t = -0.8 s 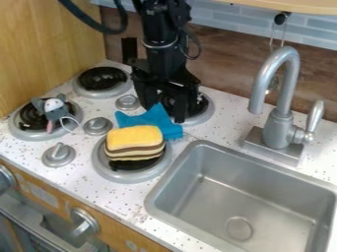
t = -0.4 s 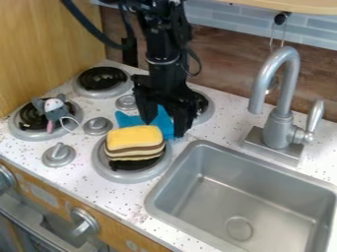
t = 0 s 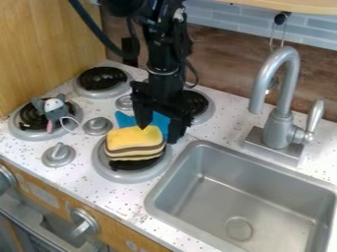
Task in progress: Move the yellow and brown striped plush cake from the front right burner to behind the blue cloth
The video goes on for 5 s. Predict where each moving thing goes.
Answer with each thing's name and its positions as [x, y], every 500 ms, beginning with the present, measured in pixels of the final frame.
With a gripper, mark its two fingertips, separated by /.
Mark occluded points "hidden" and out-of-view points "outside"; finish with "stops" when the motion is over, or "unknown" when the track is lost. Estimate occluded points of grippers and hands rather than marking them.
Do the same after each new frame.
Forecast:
yellow and brown striped plush cake: [135, 143] [134, 143] [133, 144] [131, 144] [126, 143] [129, 134] [139, 121] [149, 109] [161, 103] [165, 101] [163, 100]
black robot gripper: [143, 129]/[172, 144] [136, 137]/[163, 153] [133, 141]/[160, 159] [132, 143]/[155, 159] [129, 140]/[146, 154] [130, 129]/[147, 141] [139, 114]/[154, 125] [149, 102]/[163, 111] [165, 96]/[175, 105] [171, 92]/[181, 101] [166, 89]/[187, 108]

